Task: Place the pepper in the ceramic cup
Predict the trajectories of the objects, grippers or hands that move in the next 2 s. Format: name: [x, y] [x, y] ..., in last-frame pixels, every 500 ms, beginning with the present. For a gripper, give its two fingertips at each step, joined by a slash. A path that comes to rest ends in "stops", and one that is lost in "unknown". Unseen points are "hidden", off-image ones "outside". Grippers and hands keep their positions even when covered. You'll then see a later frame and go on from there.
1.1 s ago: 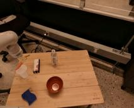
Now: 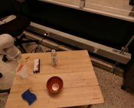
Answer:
robot's right gripper: [22, 62]/[22, 61] [23, 61]/[23, 60] [25, 62]/[23, 60] [28, 64]/[22, 57] [28, 65]/[21, 56]

